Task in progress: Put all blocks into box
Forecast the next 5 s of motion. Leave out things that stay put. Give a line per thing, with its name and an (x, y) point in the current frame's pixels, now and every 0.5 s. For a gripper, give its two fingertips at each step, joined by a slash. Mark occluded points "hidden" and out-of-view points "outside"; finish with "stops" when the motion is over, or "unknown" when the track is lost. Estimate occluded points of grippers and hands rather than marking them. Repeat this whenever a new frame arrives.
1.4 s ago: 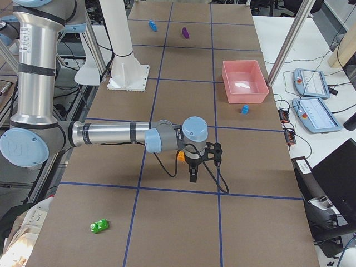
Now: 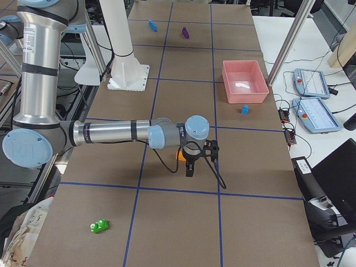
purple block: (185, 33) (185, 33) (185, 33) (185, 33) (185, 33) (185, 33) (190, 34) (194, 36) (202, 39) (216, 44) (233, 56)
robot's left gripper: outside/(191, 1) (191, 2)/(190, 5) (192, 12)/(188, 15) (191, 24)/(184, 27) (189, 28)/(180, 32) (187, 31)/(181, 34) (186, 33)/(183, 34) (188, 35)/(186, 36) (201, 38)/(198, 40) (214, 43)/(212, 45) (231, 55)/(230, 57)
robot's right gripper: (189, 155)/(189, 173) (187, 155)/(187, 173) (187, 153)/(188, 170) (185, 150)/(187, 167) (184, 149)/(187, 166) (189, 145)/(191, 161) (191, 141)/(194, 156) (189, 140)/(190, 155) (185, 143)/(185, 157) (183, 148)/(183, 161) (182, 153)/(181, 158)

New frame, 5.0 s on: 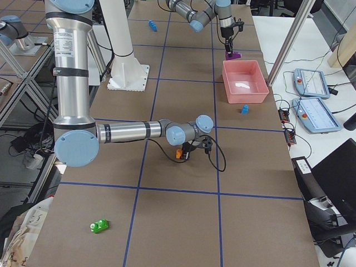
orange block: (182, 154) (203, 129) (225, 103) (238, 88) (240, 87) (242, 85) (241, 87) (240, 89) hidden hidden hidden
purple block: (233, 56) hidden hidden hidden hidden (237, 77) hidden hidden hidden hidden hidden
robot's left gripper: (231, 55)/(230, 57) (239, 60)/(238, 63) (238, 57)/(237, 63) (226, 53)/(224, 58) (208, 43)/(205, 48) (185, 39)/(180, 44) (171, 32)/(165, 38) (165, 27)/(158, 32) (160, 27)/(152, 31) (156, 27)/(148, 31) (154, 25)/(151, 27)
robot's right gripper: (182, 153)/(181, 158) (191, 142)/(190, 147) (218, 111)/(217, 115) (244, 81)/(242, 84) (251, 74)/(248, 78) (250, 66)/(243, 75) (248, 69)/(241, 79) (245, 81)/(238, 91) (243, 97)/(237, 109) (236, 106)/(231, 119) (235, 106)/(230, 119)

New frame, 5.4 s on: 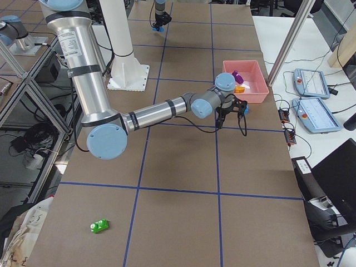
long blue block: (158, 28) (177, 37) (197, 45) (219, 54) (237, 62) (240, 71) (243, 79) (245, 84) stops
robot's left gripper: (160, 30)/(158, 32) (178, 38)/(175, 40) (198, 45)/(197, 48) (222, 57)/(222, 59) (242, 59)/(243, 61) (251, 59)/(253, 61) (251, 55)/(255, 60) (245, 51)/(248, 57) (230, 36)/(229, 44) (220, 15)/(217, 22) (212, 4)/(208, 9)
robot's right gripper: (225, 114)/(220, 128) (199, 144)/(195, 159) (156, 178)/(155, 196) (118, 208)/(118, 228) (96, 217)/(95, 238) (92, 220)/(91, 241) (99, 216)/(98, 234) (112, 212)/(112, 219) (171, 182)/(171, 189) (216, 134)/(216, 140) (238, 86)/(238, 91)

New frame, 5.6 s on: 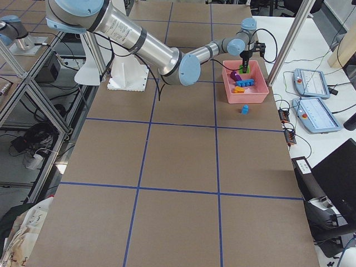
green block: (244, 69) (236, 80) hidden hidden hidden hidden hidden (233, 85) stops
small blue block: (245, 110) (245, 110) (245, 110) (245, 110) (245, 110) (245, 110) (250, 102) (255, 92) (253, 89) (249, 89) (247, 89)
robot's right gripper: (244, 69)/(244, 73) (251, 68)/(250, 78) (256, 90)/(253, 102) (247, 103)/(244, 112) (244, 106)/(241, 115) (245, 106)/(242, 115) (245, 108)/(244, 112) (254, 91)/(253, 96) (245, 75)/(244, 79) (247, 70)/(244, 80) (237, 94)/(236, 106)

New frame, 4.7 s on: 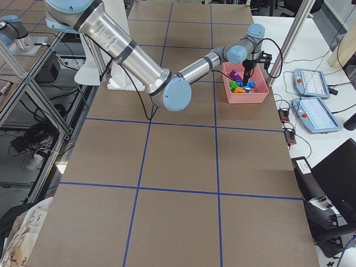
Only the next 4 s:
robot's right gripper: (246, 76)/(244, 87) (229, 110)/(229, 124) (210, 145)/(212, 162) (204, 152)/(206, 170) (204, 153)/(205, 172) (203, 155)/(205, 173) (203, 156)/(204, 174) (200, 157)/(201, 176) (200, 158)/(201, 176)

